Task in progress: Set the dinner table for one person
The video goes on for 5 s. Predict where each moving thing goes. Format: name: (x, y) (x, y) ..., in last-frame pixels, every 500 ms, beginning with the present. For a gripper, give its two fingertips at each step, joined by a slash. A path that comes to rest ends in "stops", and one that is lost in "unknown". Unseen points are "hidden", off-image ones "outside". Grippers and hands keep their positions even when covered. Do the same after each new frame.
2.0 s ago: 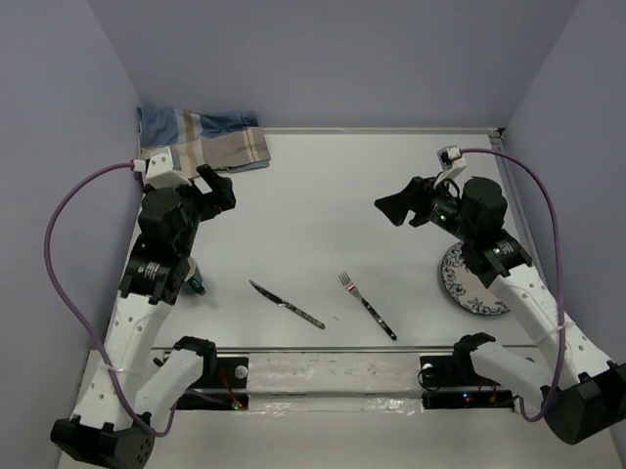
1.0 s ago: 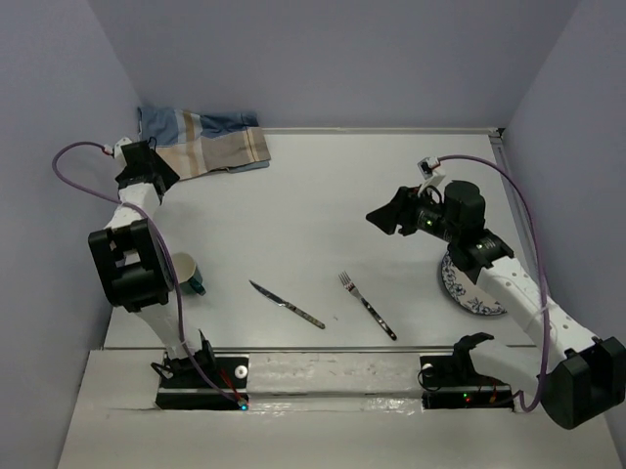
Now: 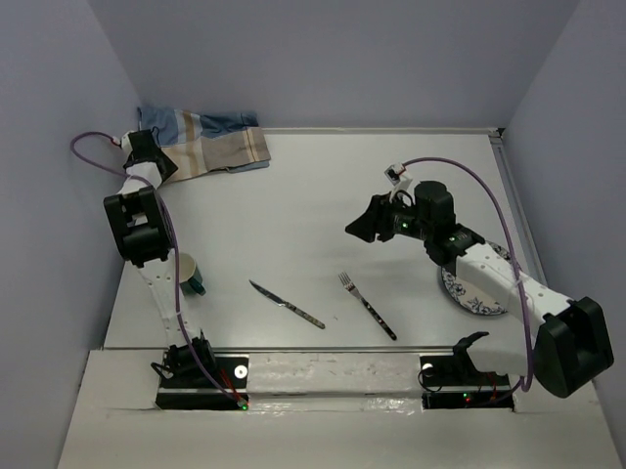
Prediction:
blue and tan plaid placemat: (201, 143) (202, 143) (229, 154) (290, 180) (309, 187) stops
robot's left gripper: (154, 184)/(168, 171) (165, 176)/(165, 176) (227, 143)/(227, 143) (362, 181)/(376, 177) (310, 180)/(333, 174) (235, 237)/(249, 229) (220, 247)/(233, 236) (222, 241)/(233, 231) (226, 238)/(230, 234) (230, 229)/(230, 229) (231, 212)/(231, 212)
robot's right gripper: (345, 229)/(354, 225) (338, 235)/(347, 231) (343, 226)/(354, 222) (377, 200)/(393, 198) (387, 205)/(392, 205) (383, 212)/(388, 212) (371, 214)/(381, 214) (373, 213)/(384, 213) (395, 201)/(414, 206) (399, 210)/(417, 216) (397, 209)/(411, 214)

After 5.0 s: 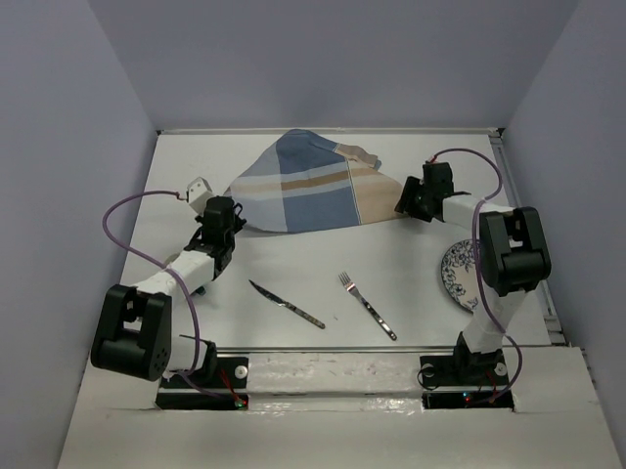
blue and tan plaid placemat: (311, 185) (315, 184) (325, 183) (328, 198) (328, 140) (321, 183) (321, 204) stops
robot's left gripper: (231, 212)/(231, 212) (233, 207)/(233, 207) (220, 157)/(220, 157) (209, 116)/(209, 116) (213, 87)/(213, 87) (232, 206)/(232, 206) (229, 236)/(229, 236) (226, 247)/(228, 246) (224, 246)/(240, 235) (273, 213)/(293, 211) (266, 208)/(291, 223)
robot's right gripper: (397, 209)/(411, 214) (404, 211)/(404, 211) (429, 148)/(429, 148) (456, 113)/(456, 113) (453, 84)/(453, 84) (415, 215)/(415, 215) (412, 250)/(412, 250) (415, 247)/(415, 247) (412, 245)/(420, 249) (439, 232)/(444, 235) (523, 257)/(533, 285)

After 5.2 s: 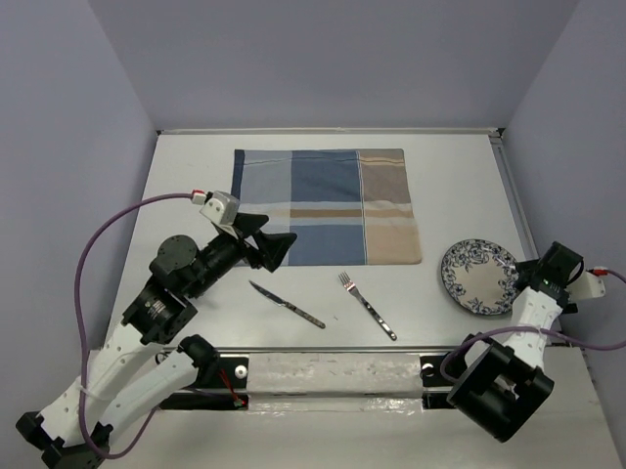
blue floral plate: (482, 277) (479, 271) (473, 252) (461, 232) (361, 181) (314, 194) (305, 206) stops
robot's left gripper: (269, 217)/(295, 234) (262, 225)/(290, 241) (260, 222)/(289, 237) (256, 219)/(286, 230) (234, 209)/(268, 216) (228, 210)/(262, 215) (226, 209)/(260, 214) (224, 209)/(258, 213) (186, 202)/(222, 197) (129, 203)/(167, 193) (136, 209)/(173, 200)
robot's right gripper: (528, 275)/(534, 304) (503, 282)/(505, 307) (488, 279)/(488, 280) (495, 261)/(495, 261) (397, 186)/(397, 186) (343, 202)/(343, 202) (334, 203)/(334, 203) (327, 201)/(343, 209) (255, 215)/(275, 208) (180, 266)/(200, 251) (188, 262)/(200, 254)

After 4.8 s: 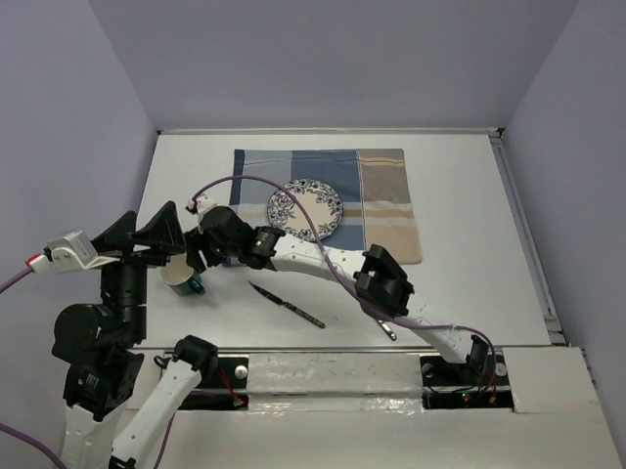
dark green mug: (183, 274) (183, 274) (206, 259) (287, 184) (368, 153) (390, 154) stops
metal fork: (368, 306) (368, 306) (368, 306) (368, 306) (368, 306) (368, 306) (368, 306) (368, 306) (368, 306) (368, 307) (343, 281)
robot's left gripper: (133, 209)/(170, 200) (137, 210)/(175, 200) (137, 210)/(175, 201) (186, 218)/(221, 215) (200, 220)/(233, 220) (203, 219)/(237, 219) (203, 219)/(237, 218) (203, 219)/(237, 218) (203, 219)/(237, 219) stops
robot's right gripper: (188, 262)/(205, 250) (187, 264)/(193, 259) (193, 262)/(193, 262) (287, 179)/(287, 179) (391, 139)/(391, 139) (407, 144)/(407, 144) (401, 135)/(417, 138) (357, 203)/(373, 202) (362, 295)/(381, 292) (366, 317)/(379, 313) (361, 301)/(361, 301)

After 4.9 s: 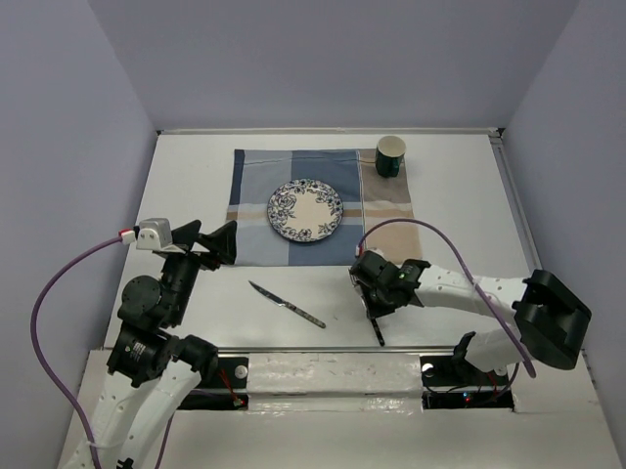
metal fork: (368, 308) (273, 205) (247, 202) (251, 203) (252, 210) stops
table knife: (288, 305) (288, 305) (288, 305) (288, 305) (288, 305) (288, 305) (288, 305) (288, 304) (292, 269) (345, 190) (358, 195)
robot's left gripper: (200, 219)/(233, 220) (183, 223)/(217, 218) (182, 224)/(217, 219) (184, 224)/(219, 219) (185, 224)/(220, 219) (185, 224)/(220, 219) (190, 223)/(224, 220) stops
robot's right gripper: (371, 313)/(371, 313) (276, 214)/(276, 214) (247, 210)/(247, 210) (252, 210)/(252, 210) (250, 213)/(258, 214) (247, 213)/(256, 214) (266, 264)/(277, 257) (302, 322)/(311, 312) (307, 312)/(307, 312) (346, 213)/(346, 213) (366, 212)/(366, 212)

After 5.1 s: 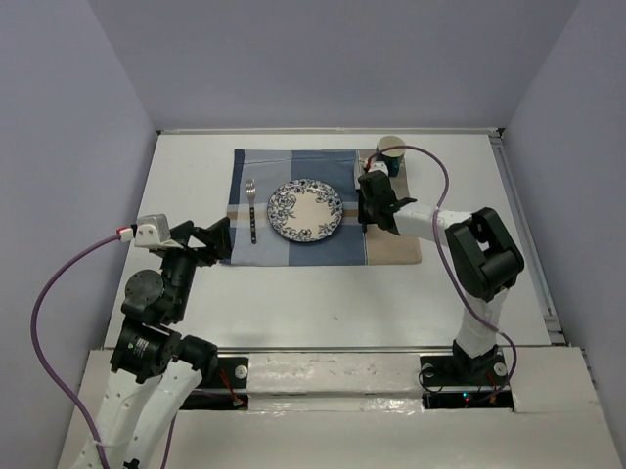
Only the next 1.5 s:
robot's right gripper: (365, 213)/(365, 213) (366, 214)/(368, 214) (361, 199)/(372, 199) (404, 199)/(432, 190)

